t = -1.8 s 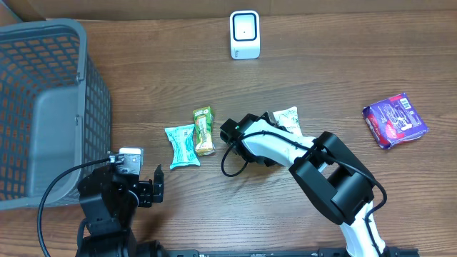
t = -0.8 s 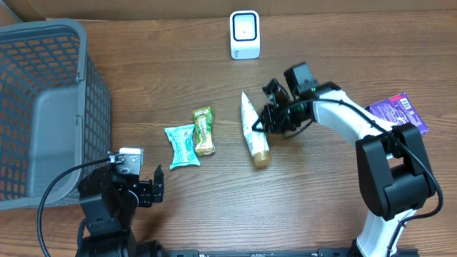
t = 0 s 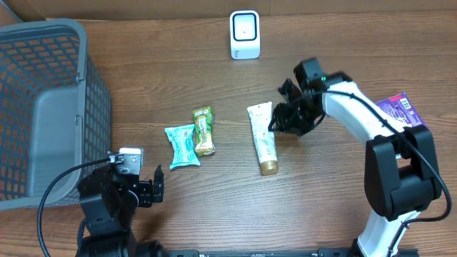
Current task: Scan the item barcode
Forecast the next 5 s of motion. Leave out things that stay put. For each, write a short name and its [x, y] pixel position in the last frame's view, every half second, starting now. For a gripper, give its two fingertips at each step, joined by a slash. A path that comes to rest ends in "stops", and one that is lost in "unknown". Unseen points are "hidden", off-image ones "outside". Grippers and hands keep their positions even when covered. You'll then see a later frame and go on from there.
white tube with gold cap: [264, 138] [264, 138] [264, 138] [264, 138] [270, 125] [277, 108] [276, 105] [275, 102] stops
robot's right gripper: [270, 130]/[281, 131] [248, 157]/[248, 157] [253, 156]/[253, 156] [251, 150]/[251, 150] [278, 161]/[278, 161] [303, 100]/[303, 100] [267, 94]/[270, 94] [256, 105]/[259, 104] [262, 131]/[267, 131] [279, 82]/[298, 88] [272, 98]/[287, 105]

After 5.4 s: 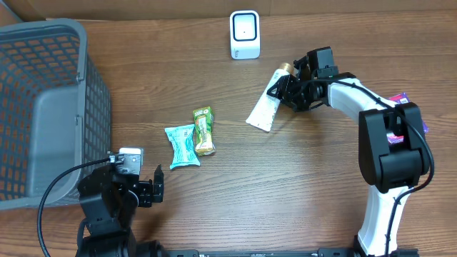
white tube with gold cap: [270, 99] [266, 98] [271, 114] [275, 97] [270, 90] [244, 81] [254, 35] [260, 10] [261, 17] [262, 24] [264, 26]
robot's right gripper: [269, 94]/[279, 100] [268, 97]/[271, 99] [272, 110]/[275, 111] [278, 97]/[280, 97] [265, 89]/[266, 89] [247, 81]/[249, 81] [259, 28]/[260, 28] [277, 15]/[277, 14] [270, 23]/[270, 23] [267, 32]/[267, 32] [267, 30]/[268, 29]

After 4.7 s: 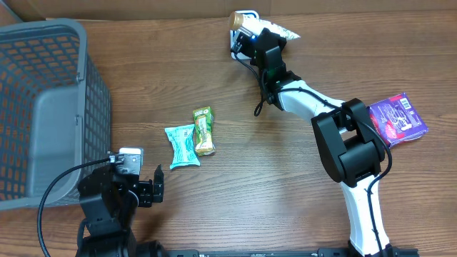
white tube with gold cap: [263, 27] [278, 22] [330, 37] [384, 75] [393, 86] [386, 93] [379, 100] stops
green snack packet: [204, 131] [204, 131] [204, 131] [204, 131] [204, 131] [204, 131] [204, 131] [204, 131] [204, 131] [206, 131] [214, 132]
purple package: [395, 121] [395, 121] [395, 121] [395, 121] [397, 123] [402, 129] [407, 135] stops
robot's right gripper: [267, 32]/[267, 32] [275, 22]/[275, 22] [327, 61]/[327, 61] [383, 74]/[384, 74] [385, 93]/[386, 95] [387, 85]/[401, 114] [303, 70]/[329, 85] [233, 122]/[257, 120] [211, 131]/[233, 125] [208, 131]/[226, 129] [210, 138]/[222, 138]

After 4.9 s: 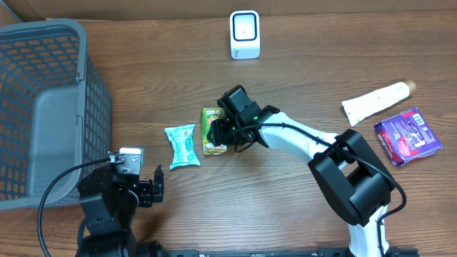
green snack packet: [214, 131] [215, 133] [256, 127] [269, 118] [261, 117] [261, 117] [261, 117] [263, 111] [264, 104] [266, 98] [263, 59]
robot's right gripper: [210, 137]/[223, 137] [216, 141]/[220, 141] [258, 135]/[262, 135] [272, 129]/[289, 125] [248, 139]/[273, 131] [276, 93]/[303, 99] [260, 122]/[279, 126] [258, 123]/[266, 126] [261, 123]/[265, 125] [263, 107]/[264, 106] [252, 95]/[254, 94]

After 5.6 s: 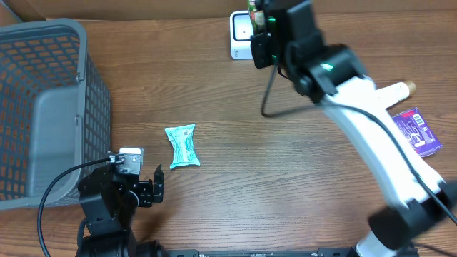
green snack packet: [260, 11] [255, 18] [249, 25] hidden hidden [351, 51] [379, 94] [387, 124] [389, 128] stops
purple package: [408, 136] [408, 136] [408, 136] [408, 136] [408, 136] [408, 136] [408, 136] [416, 145] [421, 151] stops
robot's right gripper: [260, 34]/[265, 32] [250, 21]/[254, 19] [262, 34]/[265, 31] [264, 38]/[267, 34] [246, 55]/[249, 52] [326, 59]/[331, 60] [383, 97]/[386, 100] [374, 95]/[389, 118] [313, 75]/[335, 86] [220, 125]/[245, 120] [201, 142]/[221, 140]

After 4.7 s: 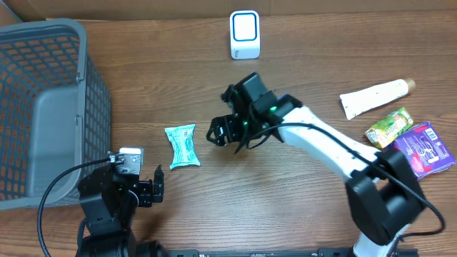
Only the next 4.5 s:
teal packet: [183, 146] [183, 146] [183, 146] [189, 146] [221, 140] [247, 134] [247, 134] [247, 130] [258, 128] [258, 128]
robot's right gripper: [208, 139]/[232, 134] [197, 148]/[215, 147] [187, 158]/[199, 157] [203, 159]/[203, 159] [258, 139]/[262, 137] [250, 106]/[250, 106] [253, 129]/[253, 129] [249, 123]/[252, 122] [256, 104]/[277, 103] [272, 116]/[296, 118]

